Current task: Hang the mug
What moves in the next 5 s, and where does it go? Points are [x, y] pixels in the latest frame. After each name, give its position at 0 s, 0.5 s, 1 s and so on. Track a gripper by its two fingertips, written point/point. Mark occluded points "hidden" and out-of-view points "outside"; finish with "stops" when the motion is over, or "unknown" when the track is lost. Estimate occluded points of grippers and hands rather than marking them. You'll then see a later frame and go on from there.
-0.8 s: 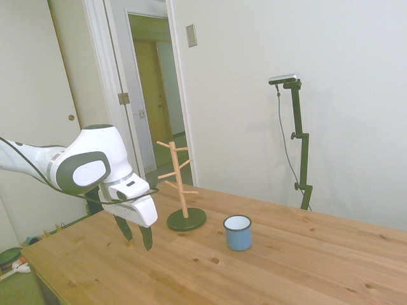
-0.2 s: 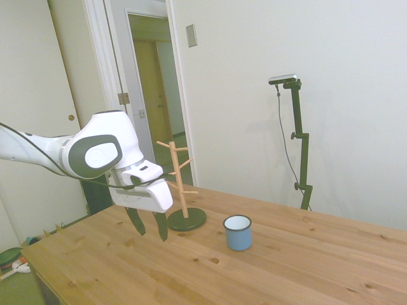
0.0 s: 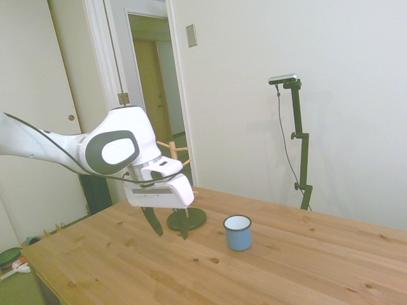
blue mug: [238, 233] [238, 233] [238, 233] [238, 233] [238, 233] [238, 233] [238, 233] [237, 233] [236, 236] [238, 235] [221, 226]
gripper: [185, 235]/[163, 232] [227, 226]/[201, 230] [237, 223]/[211, 230] [239, 215]/[214, 223] [235, 217]/[212, 224] [234, 221]/[210, 227] [231, 221]/[208, 227] [230, 231]/[212, 236] [227, 238]/[221, 239] [225, 239]/[225, 239] [216, 231]/[216, 231]

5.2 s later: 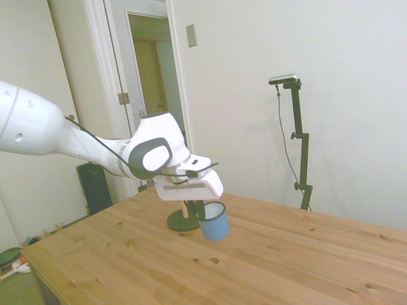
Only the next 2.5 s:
blue mug: [213, 221] [192, 182] [182, 162] [177, 159] stops
gripper: [205, 224]/[205, 224] [183, 181]/[183, 181] [175, 161]/[175, 161] [169, 160]/[169, 160] stops

